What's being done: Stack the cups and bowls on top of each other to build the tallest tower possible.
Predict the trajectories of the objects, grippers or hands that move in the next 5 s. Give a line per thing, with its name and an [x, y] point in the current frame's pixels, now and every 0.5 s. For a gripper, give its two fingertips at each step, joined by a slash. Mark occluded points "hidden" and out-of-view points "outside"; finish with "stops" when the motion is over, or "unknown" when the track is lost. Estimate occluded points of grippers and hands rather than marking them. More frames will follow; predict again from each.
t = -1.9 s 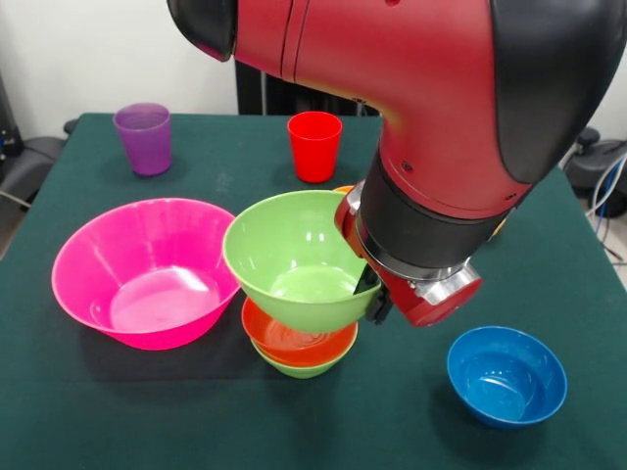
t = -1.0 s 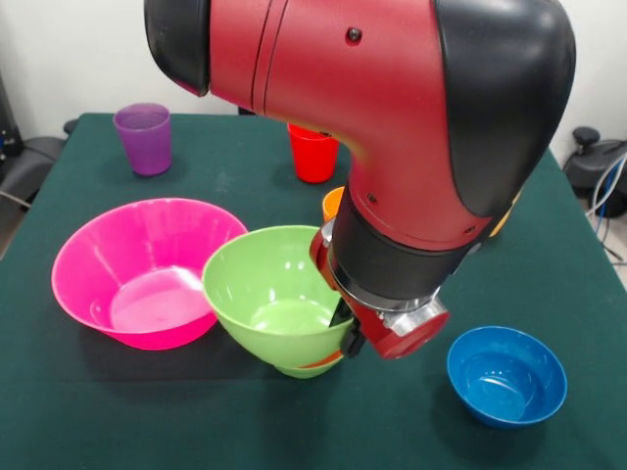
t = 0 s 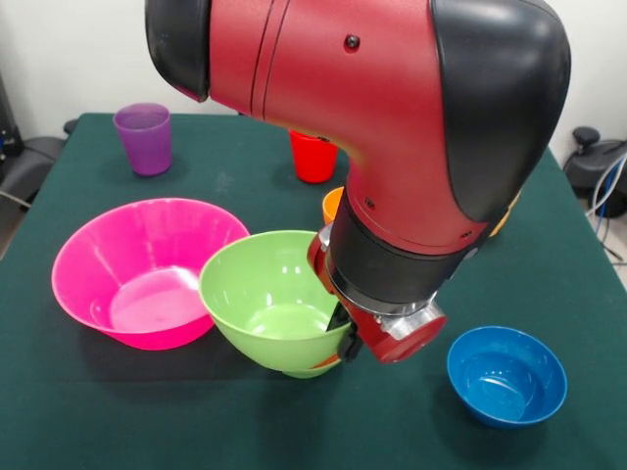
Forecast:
large green bowl: [282, 300] [284, 297] [283, 296] [283, 294] [284, 281] [286, 272] [294, 274] [310, 283] [322, 290] [320, 286] [315, 277]
orange bowl: [297, 321] [297, 321] [297, 321] [297, 321] [298, 321] [299, 320] [299, 320] [305, 322] [315, 324] [311, 323] [303, 319]
gripper: [339, 350]/[339, 350] [339, 347]/[339, 347] [338, 347]/[338, 347] [337, 346]/[337, 346] [339, 335]/[339, 335] [342, 321]/[342, 321] [346, 324]/[346, 324] [367, 332]/[367, 332] [383, 346]/[383, 346] [378, 341]/[378, 341] [375, 330]/[375, 330]

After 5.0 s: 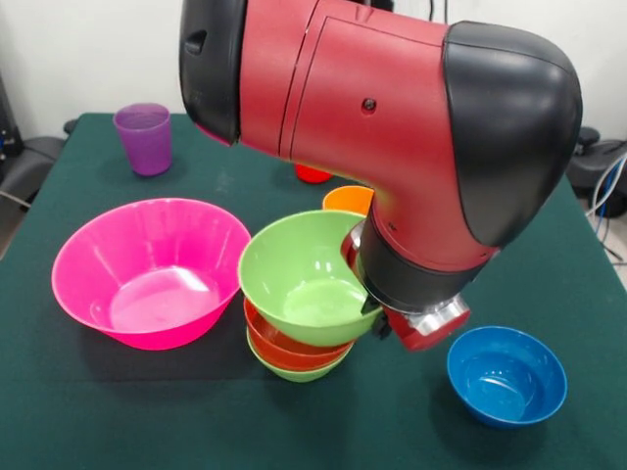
large green bowl: [315, 277] [313, 238] [302, 208] [299, 202] [300, 202] [298, 199] [296, 195] [284, 202] [259, 229] [253, 240] [259, 247]
gripper: [375, 331]/[375, 331] [366, 292]/[366, 292] [352, 261]/[352, 261] [350, 259]/[350, 259] [350, 259]/[350, 259] [351, 258]/[351, 258] [348, 252]/[348, 252] [339, 255]/[339, 255] [311, 283]/[311, 283] [302, 297]/[302, 297] [305, 300]/[305, 300]

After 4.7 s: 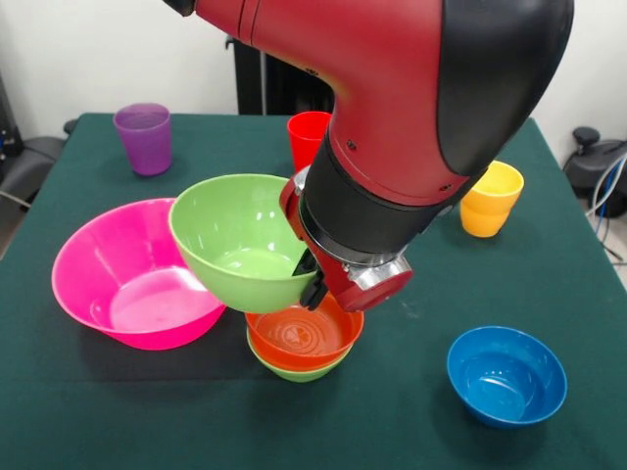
large green bowl: [252, 243] [264, 249] [275, 255] [282, 258] [286, 260] [286, 269] [287, 278] [289, 278] [291, 278] stops
gripper: [302, 298]/[302, 298] [317, 304]/[317, 304] [336, 309]/[336, 309] [341, 310]/[341, 310] [345, 311]/[345, 311] [344, 323]/[344, 323] [346, 327]/[346, 327] [348, 328]/[348, 328] stops

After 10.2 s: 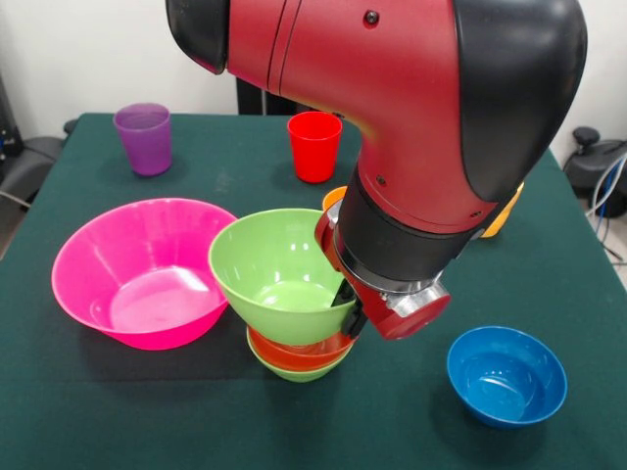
large green bowl: [290, 276] [290, 276] [306, 290] stops
gripper: [343, 327]/[343, 327] [343, 327]/[343, 327] [356, 346]/[330, 307] [356, 346]/[330, 307] [356, 346]/[330, 306] [356, 336]/[329, 296] [358, 327]/[329, 286] [367, 321]/[336, 279] [376, 275]/[343, 232] [311, 163]/[284, 121] [215, 15]/outside

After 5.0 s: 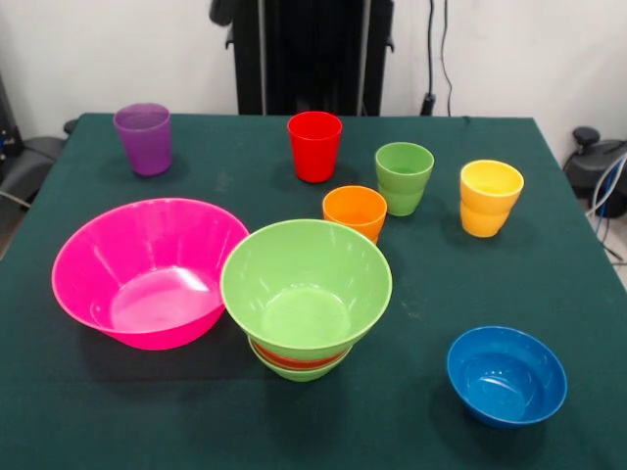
gripper: [215, 14]/outside outside [191, 18]/outside [179, 54]/[163, 20] [172, 77]/[156, 42] [167, 85]/[151, 50] [173, 104]/[155, 70] [182, 117]/[163, 82] [193, 128]/[173, 93] [193, 136]/[174, 102] [195, 162]/[176, 128]

